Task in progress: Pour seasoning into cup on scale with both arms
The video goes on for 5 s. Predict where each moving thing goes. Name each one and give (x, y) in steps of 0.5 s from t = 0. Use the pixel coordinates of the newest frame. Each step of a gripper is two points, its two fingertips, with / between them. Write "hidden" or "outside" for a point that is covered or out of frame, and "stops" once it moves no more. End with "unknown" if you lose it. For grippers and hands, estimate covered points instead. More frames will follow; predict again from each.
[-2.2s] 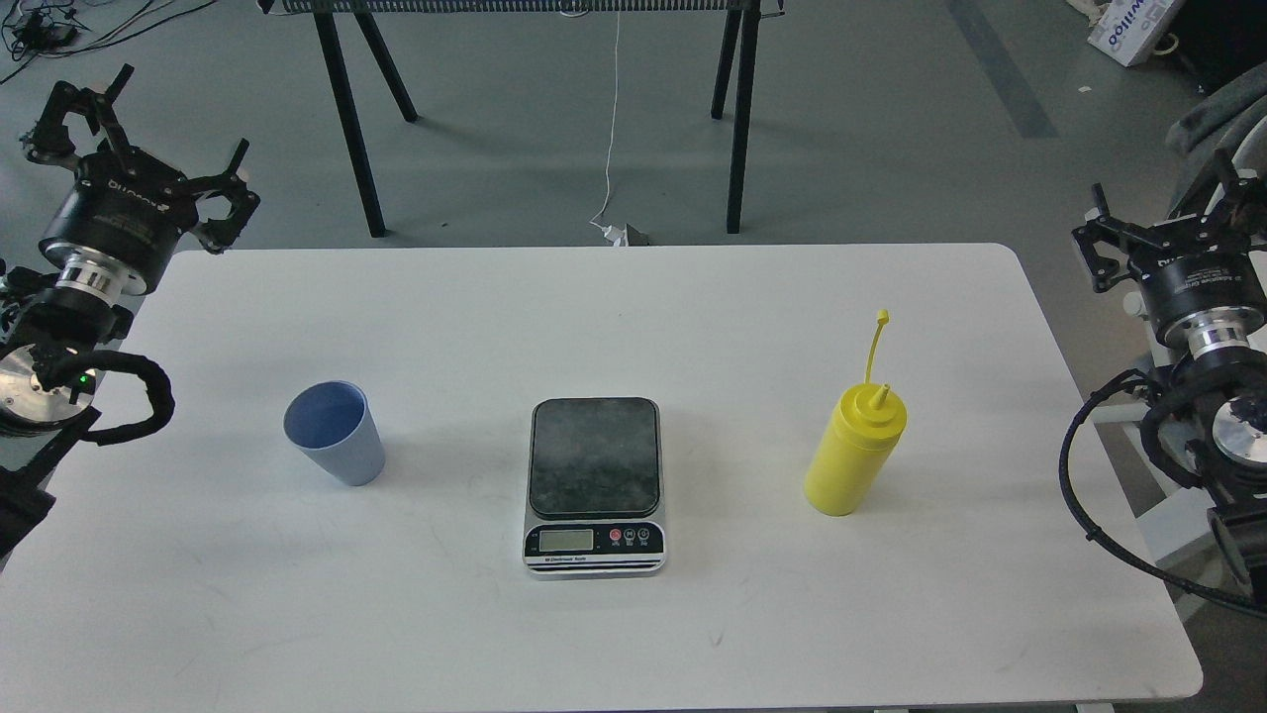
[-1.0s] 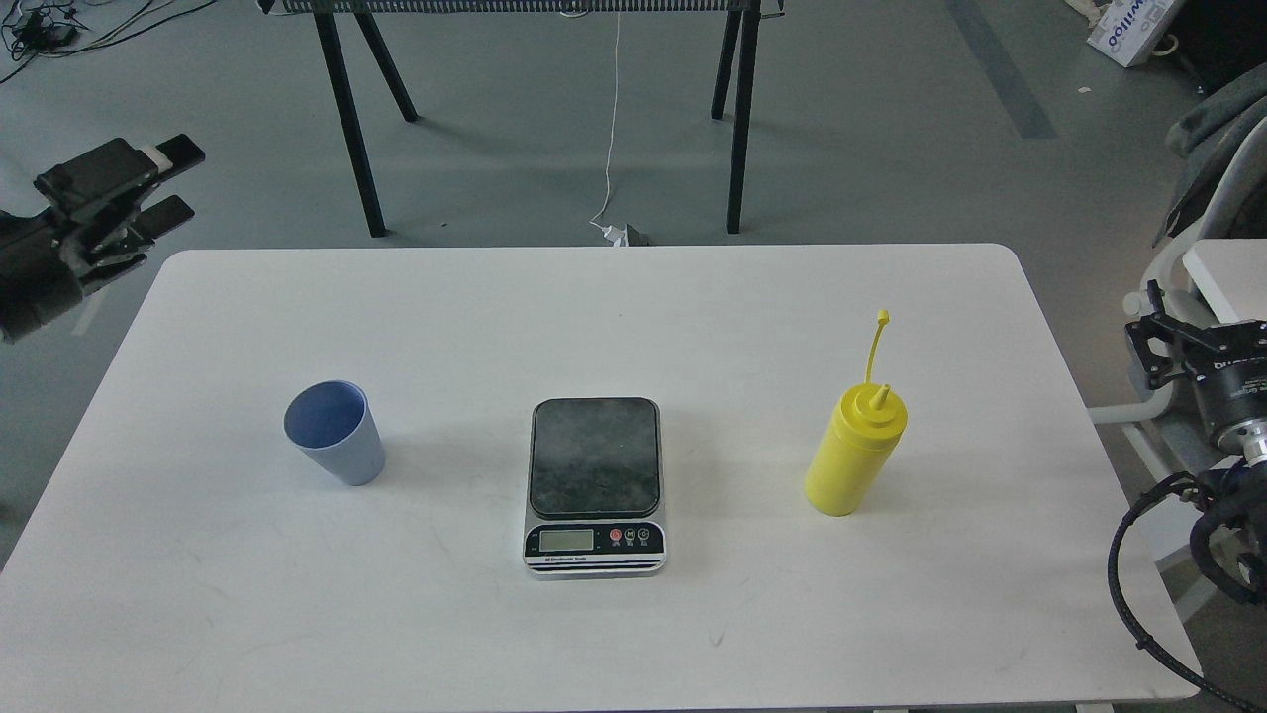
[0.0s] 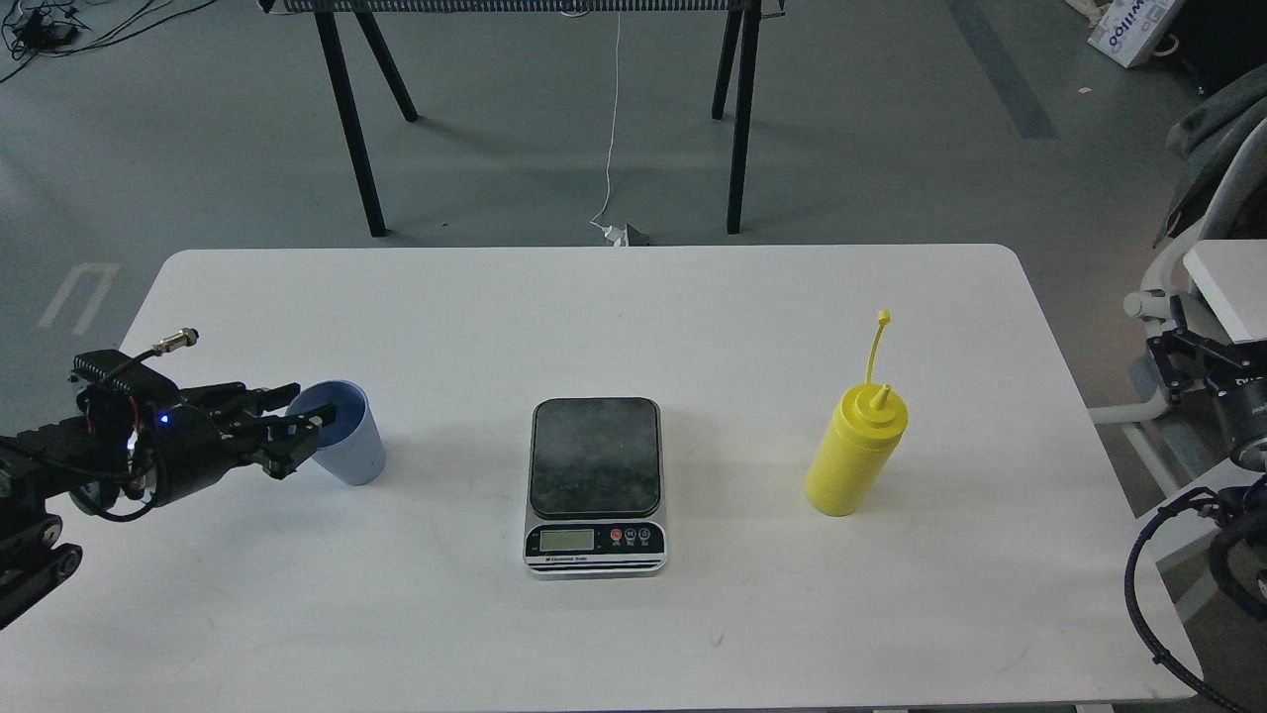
blue cup: (335, 432) (357, 387) (455, 371) (582, 410) stops
robot's left gripper: (333, 412)/(308, 396) (325, 402)/(322, 400) (441, 298)/(438, 296) (577, 384)/(573, 378) (586, 404)/(566, 372) (592, 261)/(540, 234) outside/(457, 67) outside/(415, 80) outside/(387, 70) outside/(368, 77) outside/(341, 72)
robot's right gripper: outside/(1189, 296) outside/(1189, 297) outside/(1212, 314) outside/(1246, 330) outside/(1248, 330) outside/(1255, 330) (1241, 390)/(1125, 417) (1023, 478)/(932, 506) (907, 462)/(825, 491) (899, 456)/(822, 484) (919, 428)/(840, 450)

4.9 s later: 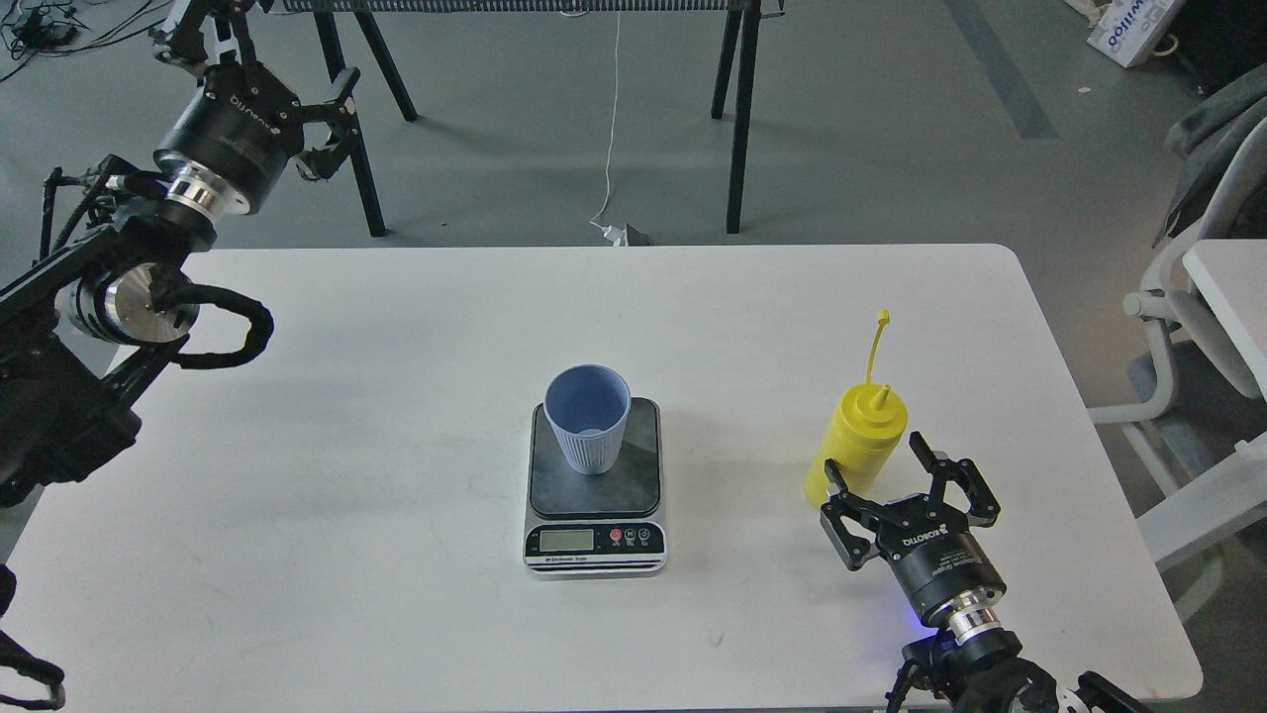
yellow squeeze bottle: (855, 448) (857, 434) (853, 432) (830, 360) (790, 277) (730, 247) (680, 256) (651, 238) (647, 209) (616, 227) (712, 170)
robot's left gripper: outside/(347, 73) outside/(338, 72) outside/(327, 70) outside/(317, 64) outside/(297, 56) outside/(295, 54) outside/(301, 57) outside/(293, 49) outside/(290, 47) outside/(290, 48) outside/(277, 45)
robot's right gripper: (915, 436)/(836, 459) (901, 396)/(823, 417) (867, 397)/(817, 410) (845, 362)/(809, 372) (763, 207)/(729, 237) (725, 207)/(708, 240) (630, 222)/(636, 251) (603, 239)/(625, 253) (597, 213)/(624, 216) (563, 249)/(591, 244) (660, 154)/(677, 176)

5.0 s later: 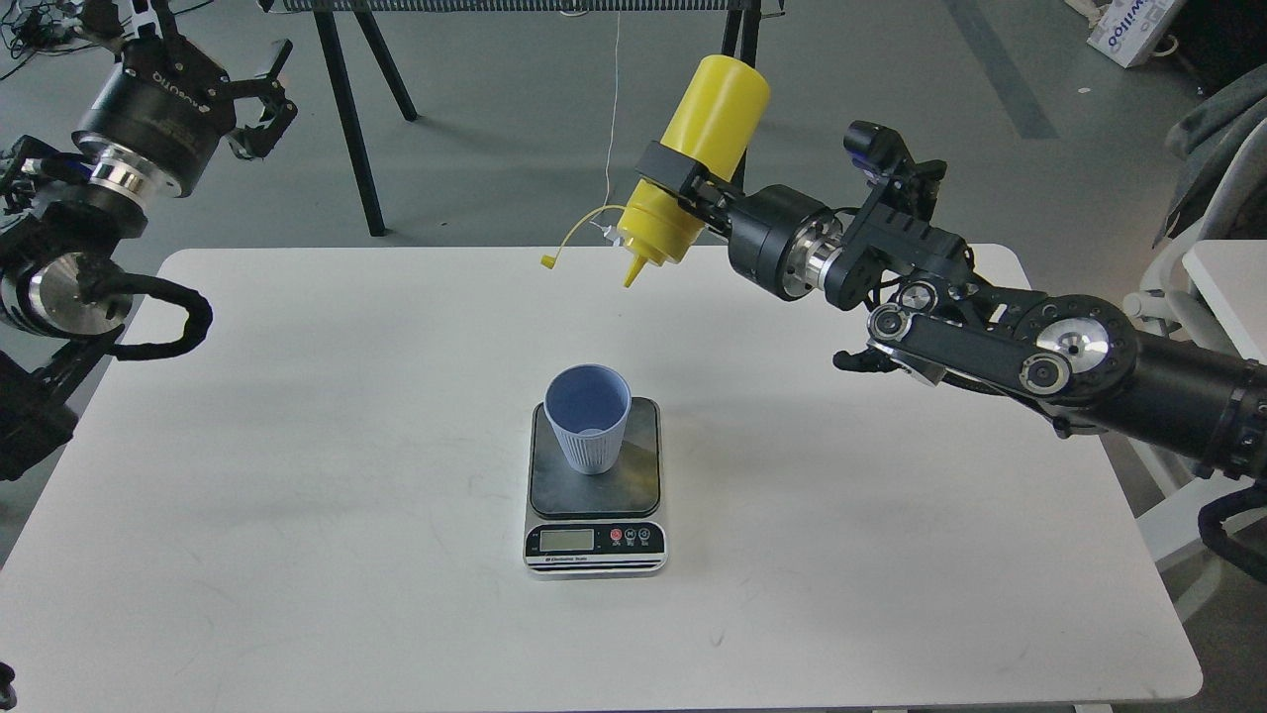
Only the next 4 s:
yellow squeeze bottle: (693, 162) (904, 245) (905, 320) (936, 405) (913, 444) (919, 457) (925, 479) stops
robot's left gripper: outside/(277, 45) outside/(277, 43) outside/(271, 42) outside/(267, 41) outside/(267, 42) outside/(263, 40) outside/(262, 38) outside/(253, 34) outside/(248, 30)
robot's right gripper: (641, 159)/(662, 177) (892, 197)/(872, 231) (902, 277)/(867, 299) (937, 367)/(899, 381) (927, 400)/(878, 415) (943, 421)/(868, 446) (970, 466)/(892, 497) (1072, 484)/(987, 518) (1243, 248)/(1128, 278)

